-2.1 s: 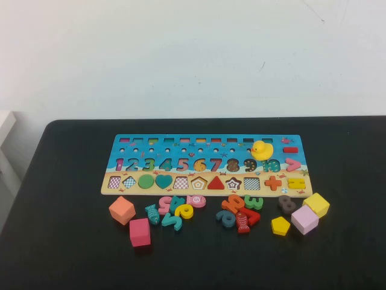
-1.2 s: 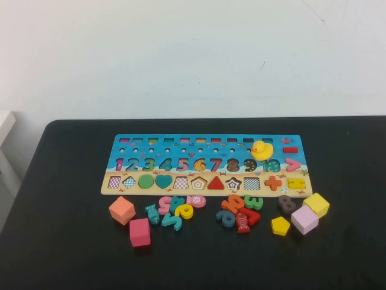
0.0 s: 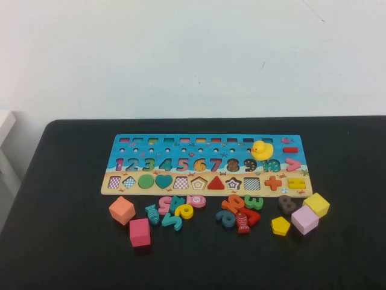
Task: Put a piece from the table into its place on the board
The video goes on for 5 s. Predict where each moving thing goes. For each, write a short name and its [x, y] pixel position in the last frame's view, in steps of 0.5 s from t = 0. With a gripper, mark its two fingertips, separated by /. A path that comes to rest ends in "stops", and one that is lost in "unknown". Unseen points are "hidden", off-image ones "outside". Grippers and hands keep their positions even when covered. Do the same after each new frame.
yellow pentagon piece: [280, 226] [280, 226] [280, 226] [280, 226] [281, 226] [281, 226] [281, 227] [281, 227] [280, 218] [263, 200] [241, 194]
robot's right gripper: outside outside [312, 202]/[312, 201] [277, 212]/[284, 203] [265, 227]/[283, 212] [268, 234]/[287, 220] [272, 227]/[292, 214] [268, 228]/[288, 216] [269, 231]/[285, 222] [261, 200]/[276, 190] [224, 190]/[238, 182]

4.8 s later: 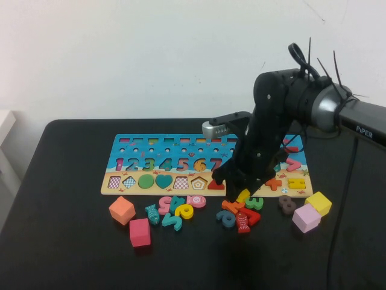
yellow pentagon piece: [241, 194] hidden [197, 176] [198, 174] [198, 180] stops
robot's right gripper: [231, 197]/[247, 191] [197, 191]/[208, 177] [188, 186]/[200, 174] [195, 180]/[208, 171] [189, 186]/[202, 177] [189, 187]/[202, 178] [193, 186]/[207, 178] [191, 187]/[210, 176] [198, 176]/[205, 172] [206, 184]/[206, 183] [205, 187]/[205, 187]

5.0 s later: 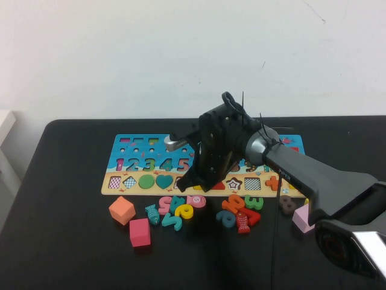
robot's right gripper: [205, 187]/[205, 187] [208, 141]/[209, 141] [223, 45]/[224, 44] outside outside outside outside outside outside outside outside

